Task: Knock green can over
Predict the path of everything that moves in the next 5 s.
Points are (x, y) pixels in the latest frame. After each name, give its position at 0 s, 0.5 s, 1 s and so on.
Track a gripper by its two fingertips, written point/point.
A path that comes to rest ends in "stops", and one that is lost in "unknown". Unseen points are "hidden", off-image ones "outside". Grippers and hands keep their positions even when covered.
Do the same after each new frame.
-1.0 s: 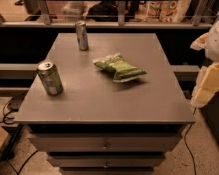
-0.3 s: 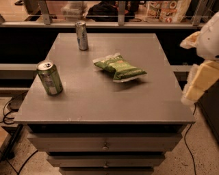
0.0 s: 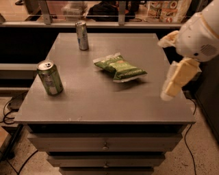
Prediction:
green soda can: (50, 78) (50, 78) (50, 78) (50, 78) (50, 78) (50, 78) (50, 78) (50, 78) (50, 78) (51, 76) (61, 70)
robot gripper: (165, 98)/(159, 44) (138, 95)/(131, 43) (121, 93)/(114, 43) (107, 93)/(104, 46) (92, 93)/(94, 48) (78, 93)/(82, 51) (63, 94)/(67, 54) (53, 96)/(56, 58) (47, 97)/(49, 62) (46, 85)/(49, 66) (55, 79)/(58, 62)

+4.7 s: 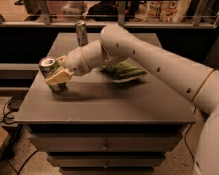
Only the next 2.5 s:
green soda can: (53, 74) (65, 68) (74, 68) (81, 69) (88, 71) (84, 80)
robot gripper: (46, 82)/(50, 66) (60, 77)/(62, 60) (70, 77)/(72, 61) (79, 79)/(81, 64) (88, 82)/(89, 68) (88, 90)/(90, 62)

